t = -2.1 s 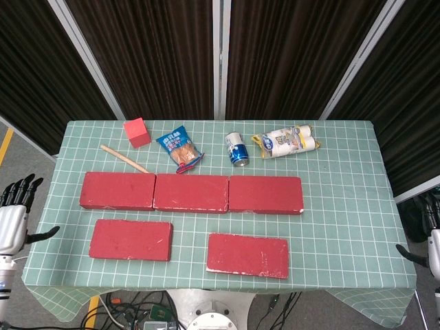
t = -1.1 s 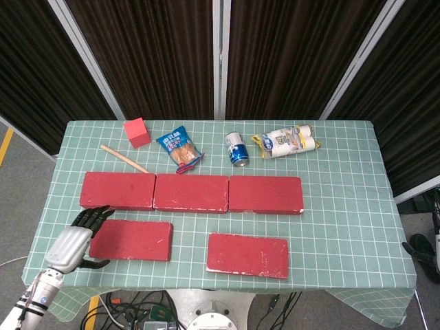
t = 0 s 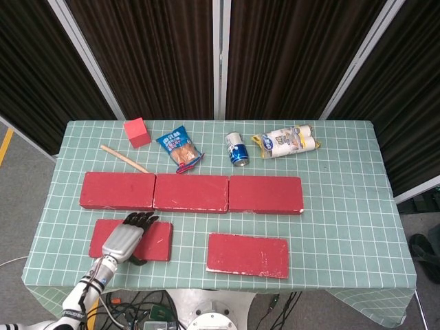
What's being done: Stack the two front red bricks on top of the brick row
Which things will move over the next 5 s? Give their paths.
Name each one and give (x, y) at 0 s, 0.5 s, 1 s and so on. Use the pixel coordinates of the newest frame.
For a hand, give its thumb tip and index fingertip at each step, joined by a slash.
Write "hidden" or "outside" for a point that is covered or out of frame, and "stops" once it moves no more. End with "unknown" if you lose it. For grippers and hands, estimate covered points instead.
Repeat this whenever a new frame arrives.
red brick: (131, 240) (131, 240) (131, 239) (131, 239) (133, 241) (127, 230) (136, 195) (143, 189) (148, 186) stops
left robot hand: (146, 261)/(158, 217) (145, 261)/(157, 217) (144, 261)/(157, 217) (144, 261)/(155, 217) (146, 261)/(157, 219) (141, 254)/(152, 208) (151, 217)/(161, 173) (158, 210)/(168, 169) (162, 206)/(173, 165) stops

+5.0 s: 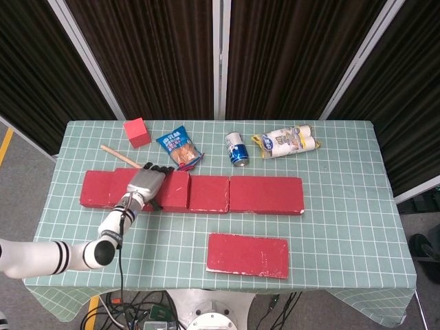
left robot hand: (162, 208)/(173, 168) (164, 208)/(175, 169) (163, 208)/(174, 169) (163, 208)/(175, 168) (162, 208)/(173, 168) (162, 208)/(173, 168) (164, 208)/(175, 168) (157, 209)/(168, 168) (113, 215)/(112, 167) (78, 229)/(71, 179) (58, 244)/(53, 195)
right robot hand: outside outside outside outside outside outside outside outside (378, 253)/(387, 203) (322, 268)/(313, 219) (269, 288)/(247, 243)

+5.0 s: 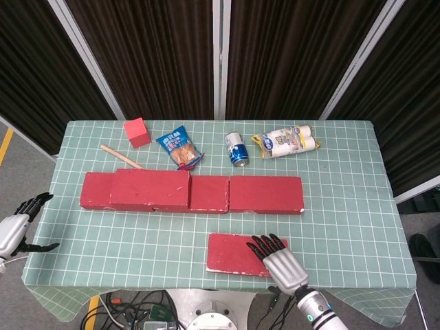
red brick: (247, 256) (247, 255) (247, 253) (246, 252) (250, 239) (258, 205) (254, 188) (242, 188) (235, 190) (231, 191) (229, 191)
right robot hand: (269, 288)/(247, 243) (257, 280)/(239, 235) (254, 274)/(240, 230) (254, 273)/(241, 229) (258, 260)/(245, 215) (268, 226)/(253, 181) (262, 209)/(248, 164) (250, 207)/(237, 163) (243, 209)/(230, 166) (239, 208)/(226, 166) (237, 209)/(224, 166)

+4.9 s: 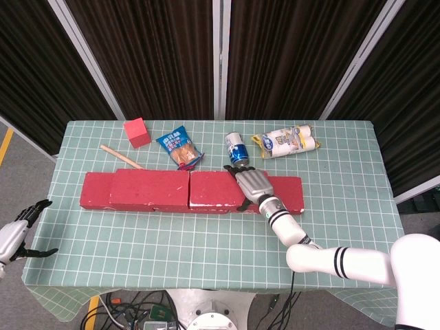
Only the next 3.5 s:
right robot hand: (237, 209)/(224, 166) (235, 209)/(223, 166) (234, 209)/(222, 166) (233, 210)/(221, 167) (233, 209)/(220, 167) (234, 208)/(222, 164) (259, 202)/(249, 153) (311, 206)/(306, 155)

